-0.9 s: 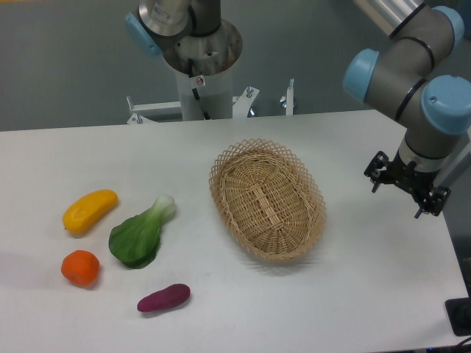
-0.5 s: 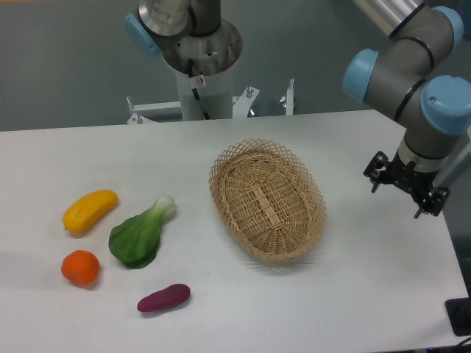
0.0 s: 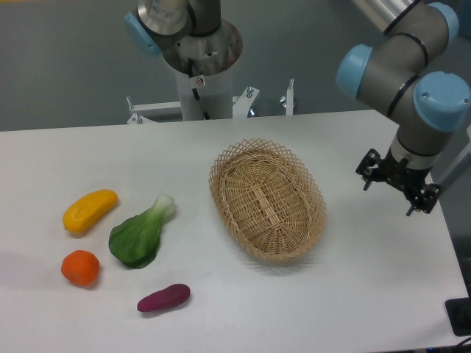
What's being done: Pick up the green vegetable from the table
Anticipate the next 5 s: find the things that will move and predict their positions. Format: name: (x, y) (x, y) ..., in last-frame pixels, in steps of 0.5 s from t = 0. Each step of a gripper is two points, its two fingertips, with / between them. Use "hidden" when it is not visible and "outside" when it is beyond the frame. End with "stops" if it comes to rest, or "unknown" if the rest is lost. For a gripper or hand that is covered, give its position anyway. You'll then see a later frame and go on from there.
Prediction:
green bok choy: (141, 234) (141, 234) (141, 234) (141, 234) (141, 234) (141, 234) (141, 234) (142, 235) (147, 241) (178, 243) (238, 249)
gripper: (409, 211)/(370, 188) (360, 215)/(323, 190) (300, 234)/(264, 209) (229, 240)/(197, 213) (185, 224)/(157, 196) (181, 226)/(152, 202) (174, 227)/(145, 205) (170, 224)/(150, 209) (165, 223)/(158, 217) (196, 220)/(187, 215) (251, 228)/(241, 223)

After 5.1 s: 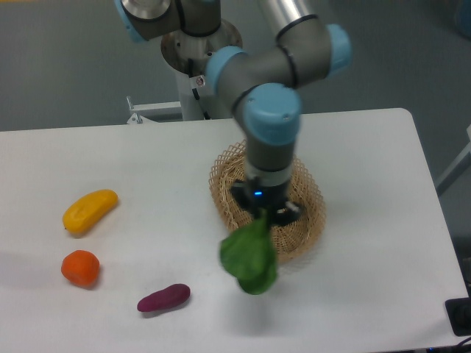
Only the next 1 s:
green bok choy: (252, 251) (305, 240) (343, 233)
gripper: (266, 228)/(255, 223) (343, 210)/(332, 206) (356, 212)/(346, 207)

